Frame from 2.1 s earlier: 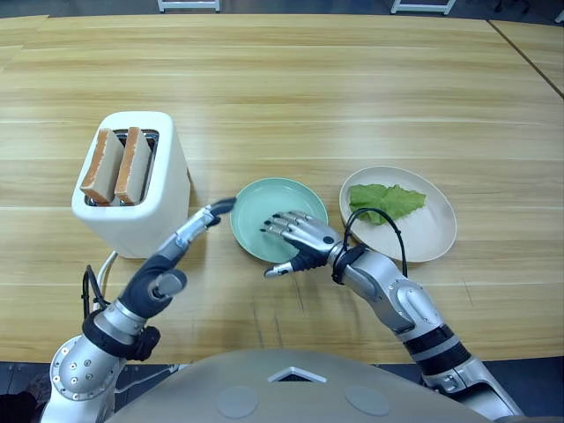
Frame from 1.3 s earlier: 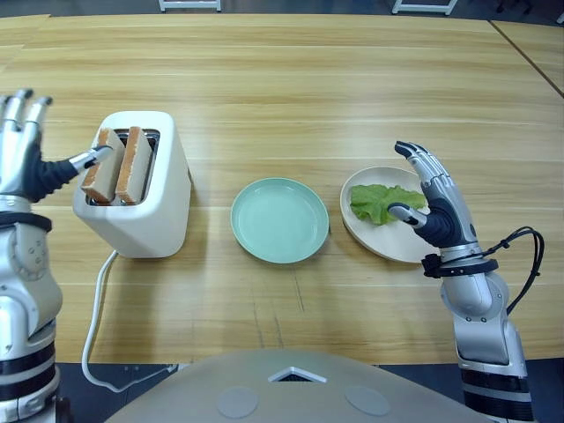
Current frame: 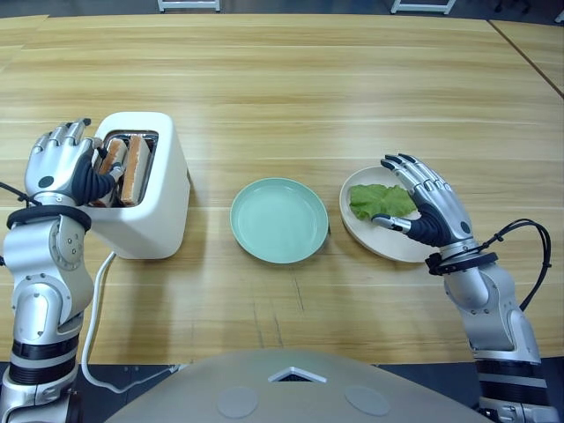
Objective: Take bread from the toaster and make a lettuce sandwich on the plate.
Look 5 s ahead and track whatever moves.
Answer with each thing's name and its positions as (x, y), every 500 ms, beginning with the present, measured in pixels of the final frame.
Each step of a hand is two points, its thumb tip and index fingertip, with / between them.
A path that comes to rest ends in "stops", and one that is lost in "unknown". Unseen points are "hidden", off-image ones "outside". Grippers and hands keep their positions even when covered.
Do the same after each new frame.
white bread slice: (108, 175) (106, 179) (101, 156) (106, 87) (273, 203) (287, 219) (287, 219) (287, 219) (285, 219) (280, 230) (280, 230)
green lettuce leaf: (384, 203) (382, 202) (404, 192) (407, 189) (403, 186) (411, 189) (375, 174) (300, 208) (301, 185) (287, 214) (294, 205)
off-white plate: (398, 214) (396, 212) (413, 205) (417, 204) stops
left robot hand: (120, 167)/(104, 154) (116, 170)/(100, 159) (105, 134)/(90, 123) (90, 51)/(76, 36) (222, 54)/(223, 39) (268, 167)/(264, 123) (285, 221)/(267, 146) (124, 137)/(50, 45) (142, 182)/(97, 136) (156, 194)/(114, 154) (157, 190)/(115, 155)
right robot hand: (372, 219)/(381, 162) (366, 223)/(377, 174) (381, 208)/(370, 178) (403, 174)/(390, 144) (385, 203)/(403, 166) (409, 202)/(411, 183) (379, 179)/(380, 160) (296, 208)/(293, 191) (299, 187)/(294, 170) (281, 222)/(279, 199) (298, 218)/(295, 171)

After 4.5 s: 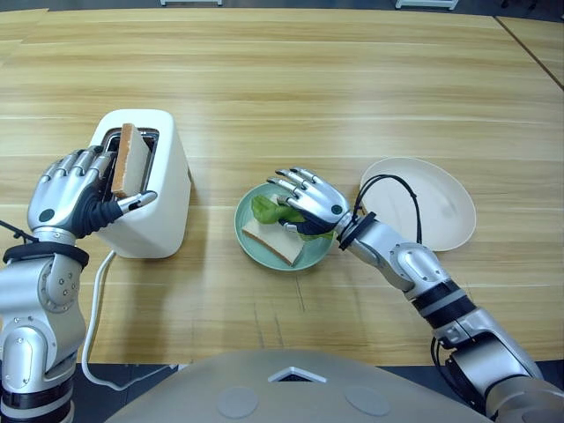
white bread slice: (130, 163) (130, 163) (130, 158) (129, 147) (125, 128) (126, 93) (190, 116) (260, 169) (293, 203) (285, 223) (282, 215)
green lettuce leaf: (287, 214) (294, 205) (297, 198) (293, 195) (290, 197) (286, 214) (289, 228) (290, 228) (288, 228) (286, 230) (284, 221)
left robot hand: (156, 194)/(114, 154) (157, 190)/(115, 155) (152, 178)/(115, 148) (139, 153)/(112, 130) (123, 125)/(104, 104) (118, 90)/(95, 65) (182, 109)/(167, 83) (252, 155)/(245, 133) (289, 177)/(285, 165) (282, 202)/(280, 189) (278, 234)/(278, 221)
right robot hand: (281, 222)/(279, 199) (298, 218)/(295, 171) (310, 217)/(306, 163) (315, 219)/(310, 186) (319, 218)/(313, 202) (323, 213)/(315, 199) (324, 230)/(316, 206) (321, 236)/(315, 166) (324, 307)/(290, 227) (299, 289)/(272, 233) (302, 282)/(283, 242)

